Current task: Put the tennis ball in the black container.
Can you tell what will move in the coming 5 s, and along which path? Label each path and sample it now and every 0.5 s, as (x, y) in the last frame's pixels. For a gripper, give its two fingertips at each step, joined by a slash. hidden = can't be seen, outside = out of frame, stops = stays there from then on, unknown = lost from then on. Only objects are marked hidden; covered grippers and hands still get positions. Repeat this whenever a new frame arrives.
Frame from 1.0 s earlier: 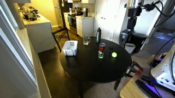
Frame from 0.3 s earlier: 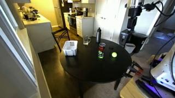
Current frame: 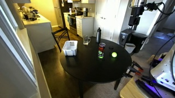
gripper: (134, 30)/(130, 31) (136, 31)/(131, 30) (130, 36)/(125, 34) (128, 41)/(122, 39) (128, 41)/(122, 39) (127, 41)/(121, 39) (120, 46)/(114, 44) (117, 51)/(111, 49) (116, 53)/(110, 51) (117, 55)/(111, 53) (115, 55)/(111, 55)

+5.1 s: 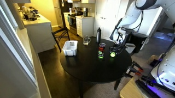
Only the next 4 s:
yellow-green tennis ball: (113, 54) (110, 47) (107, 41) (105, 40) (104, 41) (102, 43) (101, 47) (101, 50) (101, 50)
gripper: (115, 55)/(111, 54) (112, 48)/(108, 47) (109, 42)/(106, 40) (106, 40)/(103, 38) (105, 42)/(101, 40) (104, 43)/(100, 41) (105, 44)/(100, 41) stops

